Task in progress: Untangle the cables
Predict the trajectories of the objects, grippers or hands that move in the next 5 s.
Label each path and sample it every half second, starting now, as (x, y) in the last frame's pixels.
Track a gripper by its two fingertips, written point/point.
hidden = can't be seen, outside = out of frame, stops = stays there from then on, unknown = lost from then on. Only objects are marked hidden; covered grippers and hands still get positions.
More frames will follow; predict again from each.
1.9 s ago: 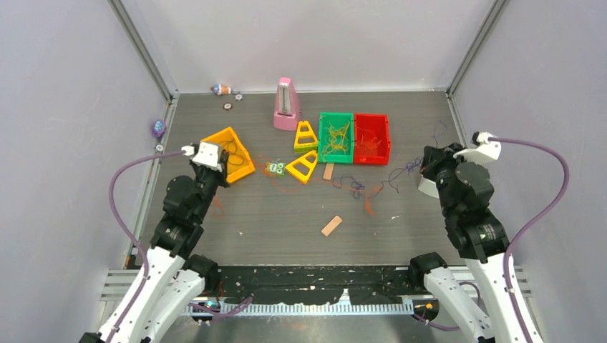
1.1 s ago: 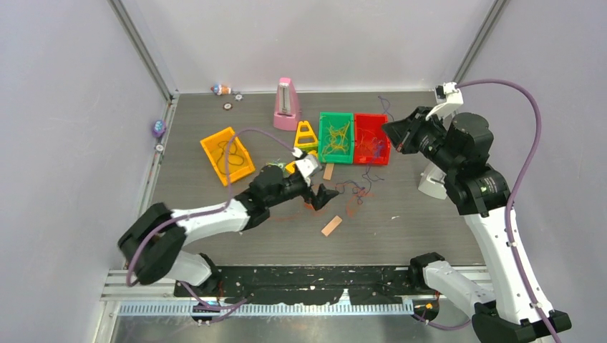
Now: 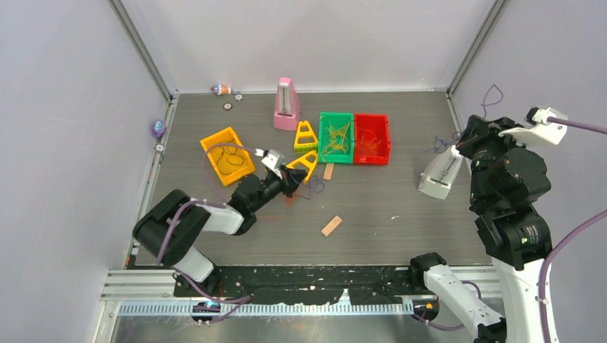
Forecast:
purple cable: (465, 129) (415, 113) (341, 110) (256, 124) (238, 134) (227, 144) (226, 153) stops
purple cable: (311, 187) (287, 186) (269, 196) (253, 203) (248, 202) (245, 201) (245, 201) (256, 201) (276, 201) (301, 213) (314, 226)
orange cable: (292, 198) (286, 198) (264, 210) (250, 221) (248, 225) (247, 226) (248, 225) (255, 221) (268, 221) (281, 224) (285, 226)
orange cable: (278, 208) (274, 213) (262, 220) (255, 231) (254, 235) (253, 238) (254, 237) (257, 233) (263, 229) (267, 226) (268, 227)
robot's left gripper: (307, 172)/(307, 172) (294, 172)/(294, 172) (272, 173)/(272, 174) (256, 184)/(257, 185) (249, 193)/(250, 194) (248, 193)/(249, 193) (249, 192)/(250, 192) (261, 185)/(262, 185) (281, 186)/(282, 186) (283, 178)/(304, 193) (252, 197)/(278, 203)
robot's right gripper: (471, 115)/(472, 116) (421, 108)/(422, 108) (344, 110)/(345, 110) (256, 106)/(256, 105) (214, 110)/(214, 110) (224, 128)/(225, 127) (223, 150)/(240, 139) (286, 142)/(307, 129) (311, 187)/(329, 173) (323, 186)/(342, 172) (326, 211)/(345, 201)

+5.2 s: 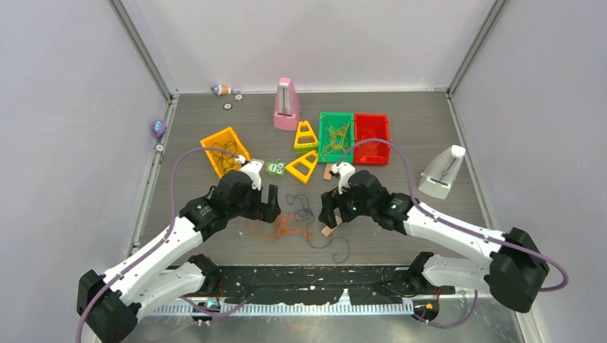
purple cable: (314, 226) (314, 226) (315, 225) (323, 221) (330, 208) (317, 187) (276, 127) (234, 109) (226, 135) (226, 150) (227, 155)
orange cable: (285, 226) (285, 227) (285, 227) (283, 222) (277, 214) (271, 216) stops
orange cable: (268, 228) (270, 229) (270, 229) (268, 224) (263, 217) (257, 220) stops
robot's left gripper: (255, 203)/(280, 210) (252, 209)/(278, 216) (250, 218)/(276, 222) (263, 223)/(269, 223) (246, 208)/(247, 208) (233, 204)/(249, 202) (192, 190)/(223, 181) (188, 193)/(221, 188) (193, 194)/(225, 191) (196, 195)/(228, 192) (217, 200)/(245, 199)
robot's right gripper: (320, 218)/(339, 206) (301, 210)/(320, 200) (313, 208)/(316, 207) (318, 198)/(320, 198) (389, 170)/(391, 170) (354, 143)/(356, 143) (280, 117)/(281, 117) (232, 96)/(233, 96) (223, 124)/(224, 124) (225, 153)/(237, 146) (280, 157)/(300, 144)

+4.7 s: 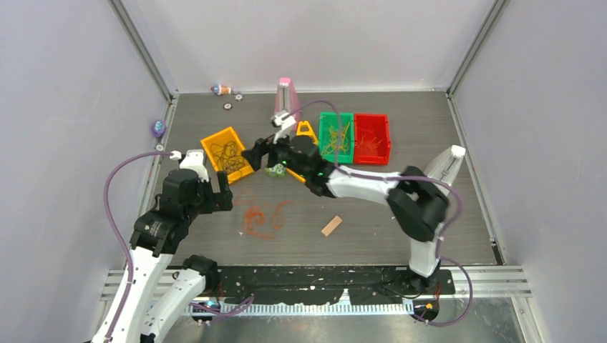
orange cable: (268, 215) (268, 216) (271, 215) (277, 214) (282, 212) (280, 213) (275, 216) (271, 218) (281, 211) (284, 201) (278, 200)
orange cable: (255, 219) (256, 221) (259, 223) (266, 223) (271, 223) (270, 223) (267, 225) (265, 226) (262, 223) stops
robot's left gripper: (200, 195)/(232, 193) (231, 210)/(257, 208) (253, 214)/(267, 212) (291, 214)/(292, 214) (284, 208)/(285, 208) (277, 209)/(278, 209) (264, 215)/(265, 215) (263, 214)/(264, 214) (256, 209)/(257, 209) (250, 207)/(251, 206) (261, 203)/(262, 203)
robot's right gripper: (243, 153)/(261, 142) (312, 187)/(332, 174) (316, 204)/(334, 194) (321, 202)/(340, 194) (305, 216)/(324, 205) (298, 216)/(317, 204) (287, 213)/(306, 198) (280, 217)/(300, 202) (291, 211)/(292, 210) (365, 186)/(366, 186) (320, 194)/(344, 186)

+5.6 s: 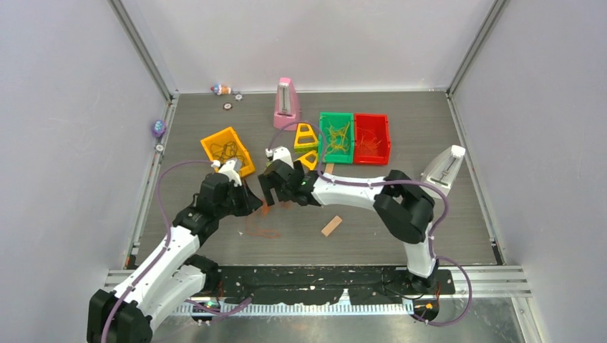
orange cable: (276, 202) (293, 207) (331, 193) (348, 192) (345, 191) (400, 197) (396, 187) (387, 150) (381, 136) (375, 141) (371, 144)
orange cable: (261, 222) (263, 219) (265, 216) (266, 207) (239, 192) (205, 217) (210, 209) (224, 186) (234, 163) (245, 179) (247, 192)
robot's left gripper: (260, 201)/(261, 201) (259, 199)/(259, 199) (262, 201)/(263, 201) (237, 202)/(238, 201) (195, 174)/(196, 173) (140, 178)/(141, 178) (208, 154)/(209, 154) (234, 130)/(235, 130) (242, 99)/(242, 100) (248, 117)/(249, 117) (250, 146)/(251, 146)
robot's right gripper: (271, 195)/(295, 185) (314, 193)/(315, 193) (406, 175)/(407, 175) (423, 176)/(424, 177) (430, 181)/(430, 181) (454, 186)/(455, 187) (419, 159)/(420, 159) (417, 111)/(418, 111) (413, 92)/(413, 92) (406, 103)/(406, 103) (386, 127)/(387, 127)

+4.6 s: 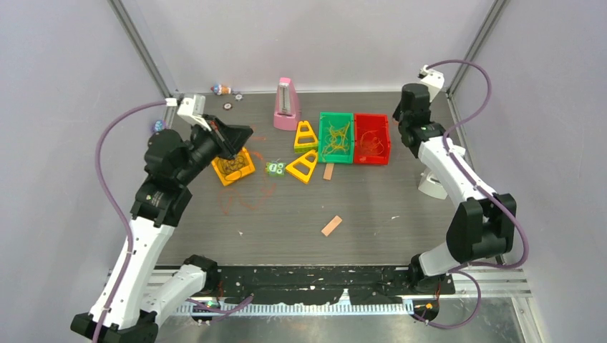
orange cable: (249, 188) (246, 194) (246, 197) (247, 201) (248, 205) (248, 206) (249, 206) (279, 192) (338, 156) (374, 133) (379, 135)
robot's left gripper: (251, 128)/(252, 128) (247, 148)/(248, 148) (229, 161)/(230, 161) (221, 183)/(223, 183) (221, 191)/(224, 189) (221, 191)/(223, 190) (220, 190)/(222, 188) (246, 185)/(247, 185) (305, 157)/(306, 157) (366, 120)/(367, 120) (376, 124)/(380, 122)
robot's right gripper: (405, 107)/(406, 108) (381, 132)/(382, 132) (362, 141)/(372, 142) (351, 128)/(378, 128) (282, 186)/(304, 178) (270, 187)/(290, 184) (270, 185)/(271, 185) (296, 172)/(297, 172) (357, 129)/(358, 129) (393, 89)/(394, 89) (397, 84)/(398, 84)

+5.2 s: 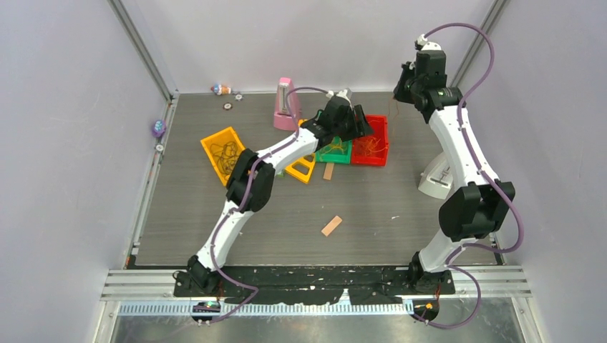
orange cable: (377, 138) (377, 139) (376, 140) (374, 143) (371, 145) (368, 144) (368, 134) (367, 139) (366, 143) stops
robot's left gripper: (362, 135)/(374, 132) (340, 122)/(364, 121) (302, 147)/(325, 149) (285, 163)/(308, 165) (272, 167)/(296, 170) (265, 171)/(288, 174) (262, 172)/(285, 175) (258, 172)/(282, 175) (257, 174)/(281, 177) (256, 176)/(280, 179) (252, 181)/(276, 184)
robot's right gripper: (396, 91)/(397, 91) (408, 88)/(408, 88) (398, 81)/(399, 81) (394, 66)/(395, 66) (387, 107)/(388, 108) (366, 102)/(367, 102) (366, 74)/(367, 74) (365, 76)/(365, 76) (370, 113)/(371, 113) (374, 133)/(375, 133) (366, 146)/(372, 147)

